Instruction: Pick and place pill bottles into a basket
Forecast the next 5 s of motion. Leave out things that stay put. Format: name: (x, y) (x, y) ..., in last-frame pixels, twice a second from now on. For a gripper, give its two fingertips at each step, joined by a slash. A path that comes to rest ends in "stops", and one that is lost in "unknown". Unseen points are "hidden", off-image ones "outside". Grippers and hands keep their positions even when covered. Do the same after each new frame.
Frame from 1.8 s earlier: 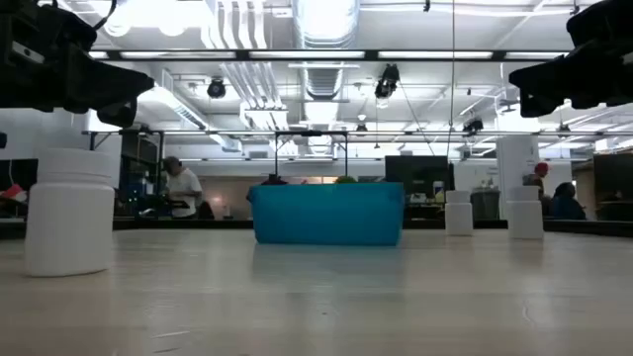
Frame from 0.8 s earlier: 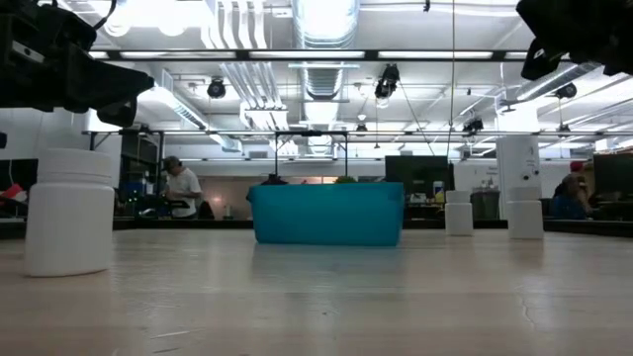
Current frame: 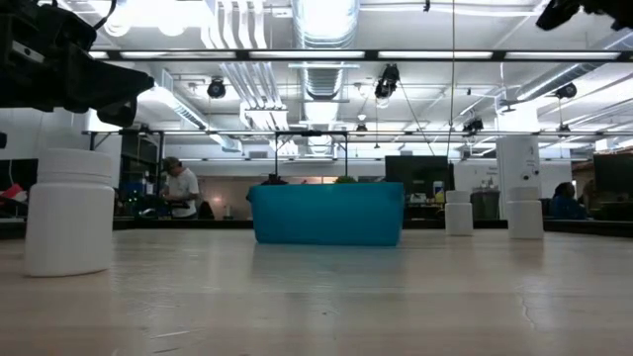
robot's right gripper: outside outside outside outside outside outside (512, 39)/(512, 39) (509, 62)/(509, 62) (520, 101)/(520, 101) (527, 118)/(524, 123) (538, 130)/(523, 141)

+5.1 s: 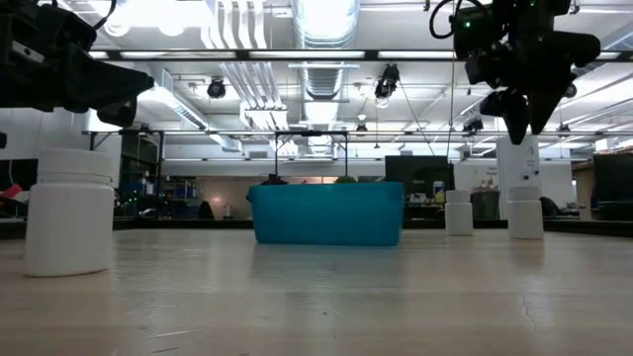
robot's right gripper: (536, 132)/(517, 143) (533, 151)/(509, 157) (530, 153)/(498, 158) (539, 169)/(502, 176) (545, 190)/(508, 195) (540, 199)/(505, 202) (539, 201)/(505, 202) (539, 210)/(508, 210) (535, 212)/(508, 212) (531, 212)/(513, 212) (537, 204)/(519, 205)

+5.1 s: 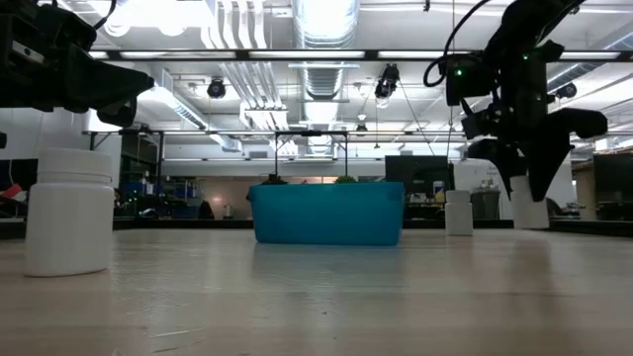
white pill bottle: (529, 202) (509, 171) (488, 138) (453, 138) (419, 138) (394, 139) (377, 158) (373, 171) (370, 184) (373, 183) (376, 192)
robot's right gripper: (535, 200)/(517, 201) (514, 168)/(499, 171) (493, 135)/(478, 140) (465, 134)/(452, 138) (424, 136)/(411, 140) (399, 138)/(386, 140) (381, 156)/(369, 157) (377, 178)/(363, 179) (377, 183)/(361, 183) (380, 183)/(363, 183) (390, 197)/(371, 196)

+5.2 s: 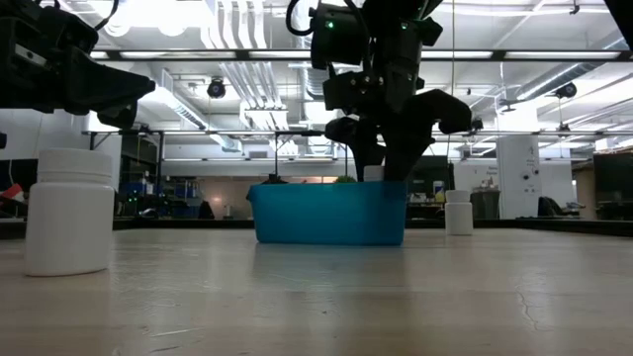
white pill bottle: (378, 196) (377, 194) (376, 196) (378, 210) stops
robot's right gripper: (386, 196)/(367, 196) (385, 195)/(366, 195) (387, 195)/(363, 195) (387, 195)/(363, 195) (394, 196)/(369, 196) (387, 177)/(363, 179) (393, 153)/(369, 157) (397, 109)/(377, 114) (418, 90)/(402, 98) (427, 110)/(417, 116) (448, 141)/(438, 147)

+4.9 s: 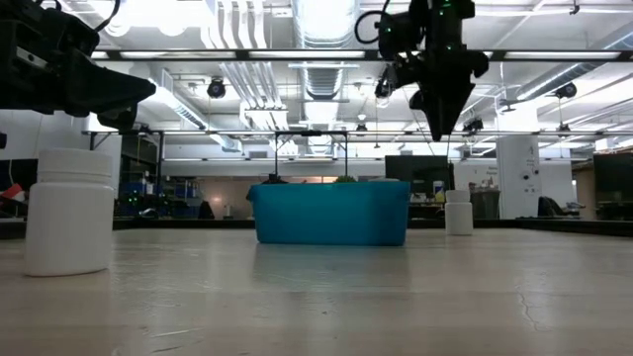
white pill bottle: (459, 213) (459, 213) (459, 213) (459, 213) (459, 213) (459, 213) (459, 213) (454, 199) (445, 182) (431, 154) (423, 133)
robot's right gripper: (447, 135)/(438, 141) (453, 163)/(443, 167) (452, 179)/(443, 182) (461, 192)/(451, 194) (462, 207)/(451, 208) (462, 210)/(452, 210) (461, 210)/(453, 210) (457, 193)/(450, 195) (451, 178)/(443, 181) (431, 149)/(423, 152) (422, 119)/(413, 123)

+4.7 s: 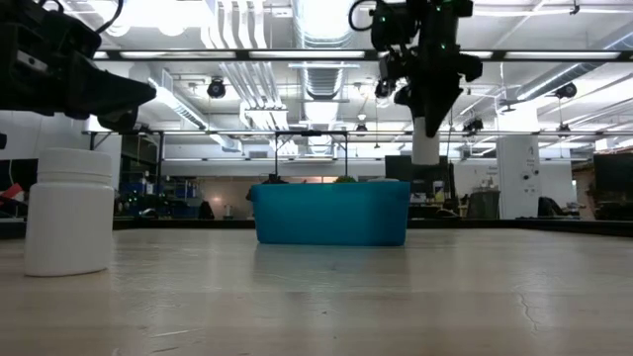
white pill bottle: (426, 140) (421, 128) (415, 117) (410, 115) (404, 114) (394, 132) (384, 152) (380, 169) (377, 180) (379, 186) (382, 190)
robot's right gripper: (429, 136)/(421, 139) (422, 116)/(412, 119) (420, 112)/(410, 116) (417, 110)/(407, 114) (413, 109)/(401, 113) (397, 126)/(385, 130) (392, 150)/(379, 153) (385, 163)/(372, 166) (385, 180)/(372, 181) (385, 187)/(371, 188) (387, 189)/(374, 189)

